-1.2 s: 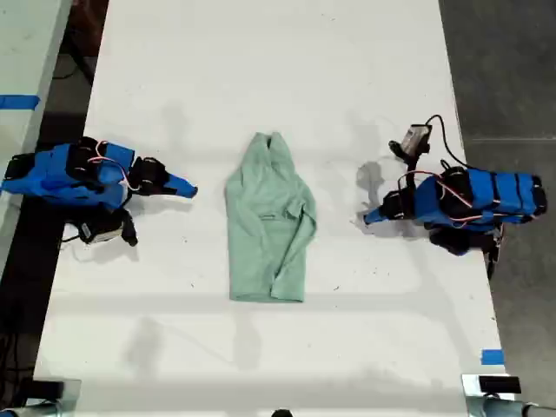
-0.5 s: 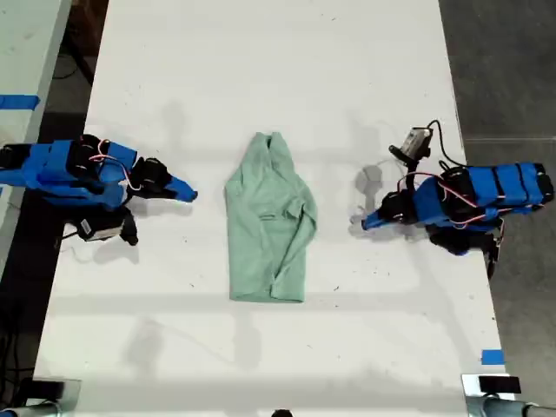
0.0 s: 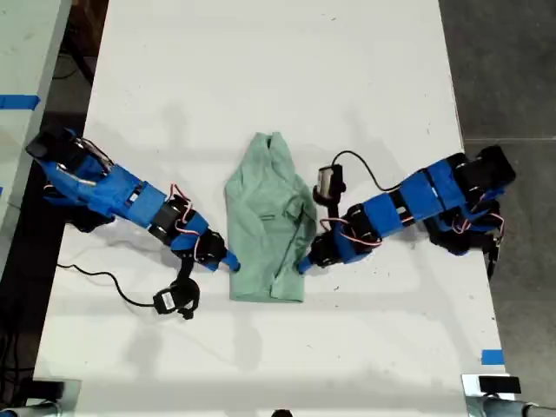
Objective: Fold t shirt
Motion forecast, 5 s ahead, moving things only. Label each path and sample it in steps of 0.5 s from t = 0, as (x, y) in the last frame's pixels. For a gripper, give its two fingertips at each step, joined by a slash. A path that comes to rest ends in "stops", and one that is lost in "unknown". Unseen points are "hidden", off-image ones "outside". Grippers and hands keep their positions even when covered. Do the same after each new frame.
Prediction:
green long-sleeved shirt: (268, 223) (268, 227) (268, 215) (268, 182) (266, 178) (264, 175) stops
robot's left gripper: (225, 271)/(237, 272) (252, 290)/(255, 290) (254, 264)/(254, 264) (253, 165)/(269, 161) (223, 127)/(243, 123) (178, 185)/(179, 184) (186, 218)/(188, 217) stops
robot's right gripper: (315, 262)/(331, 261) (292, 274)/(295, 274) (287, 254)/(289, 253) (291, 158)/(304, 160) (347, 131)/(369, 138) (370, 205)/(372, 205) (375, 228)/(386, 228) (374, 223)/(386, 223) stops

